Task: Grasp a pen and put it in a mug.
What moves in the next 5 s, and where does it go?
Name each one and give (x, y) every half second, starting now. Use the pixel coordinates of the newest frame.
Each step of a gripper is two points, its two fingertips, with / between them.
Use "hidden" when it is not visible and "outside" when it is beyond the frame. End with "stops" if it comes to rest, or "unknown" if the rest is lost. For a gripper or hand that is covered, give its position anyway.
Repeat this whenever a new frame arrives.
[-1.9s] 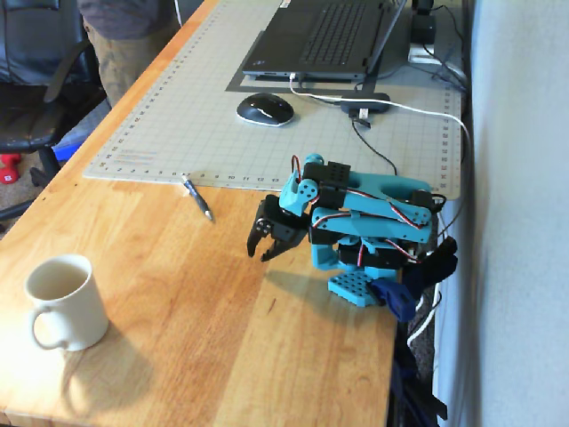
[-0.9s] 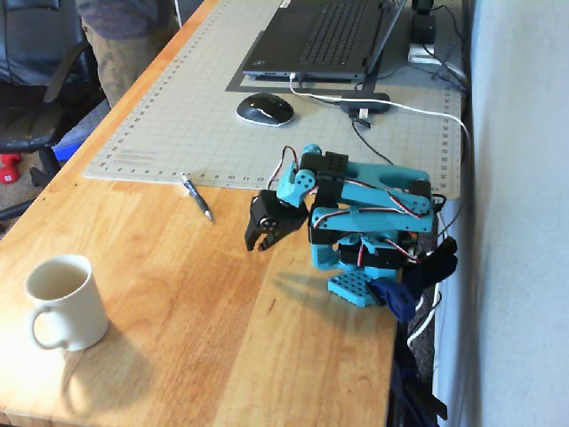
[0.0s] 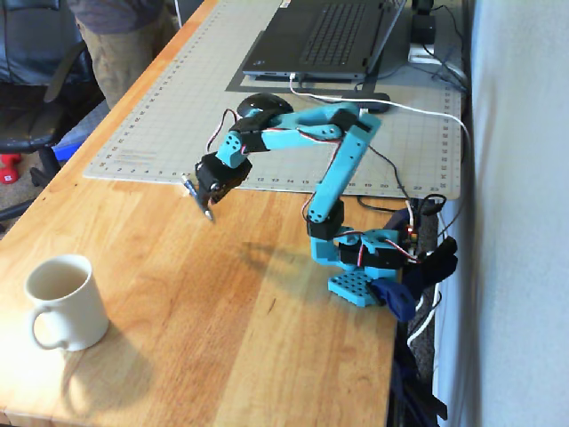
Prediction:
black robot gripper: (204, 209)/(212, 204) (189, 195)/(200, 193) (181, 187)/(200, 183) (186, 190)/(206, 186) (190, 194)/(210, 191) (195, 195)/(210, 193) (196, 196)/(205, 194) (186, 191)/(194, 188) (175, 181)/(185, 179) (176, 183)/(190, 180) (176, 184)/(196, 180)

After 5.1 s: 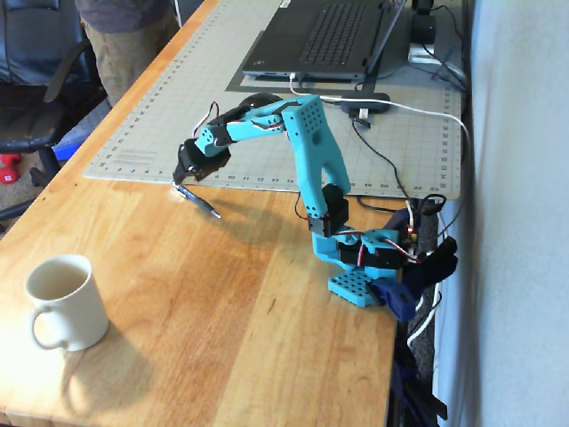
dark blue and silver pen: (196, 199) (196, 199) (198, 195) (201, 196) (191, 181) (145, 153) (106, 140) (102, 155) (98, 176) (91, 208) (90, 232)
black robot gripper: (176, 184)/(197, 181) (182, 193)/(202, 189) (194, 195)/(204, 193) (195, 195)/(204, 193) (184, 180)/(192, 178) (137, 151)/(143, 148) (96, 137)/(103, 134) (92, 149)/(98, 149) (90, 168)/(96, 174) (88, 204)/(91, 212) (85, 236)/(88, 245)

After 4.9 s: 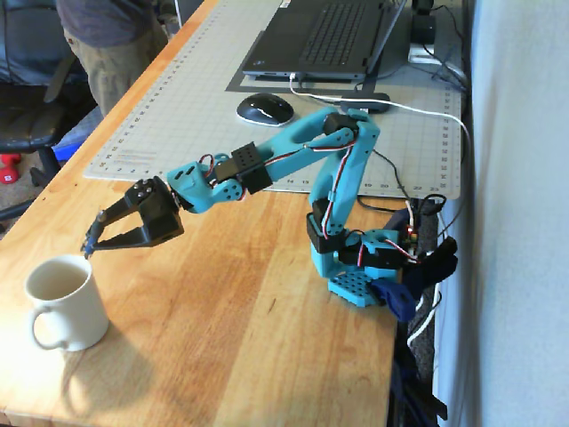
dark blue and silver pen: (93, 234) (76, 224) (67, 228) (71, 240) (76, 258) (77, 267) (76, 269) stops
black robot gripper: (88, 238)/(92, 246) (71, 228)/(72, 239) (64, 231)/(65, 244) (71, 240)/(69, 255) (74, 237)/(73, 261) (86, 216)/(86, 243) (106, 186)/(104, 212) (149, 193)/(150, 212) (197, 207)/(203, 221) (245, 222)/(256, 230) (252, 245)/(261, 251)

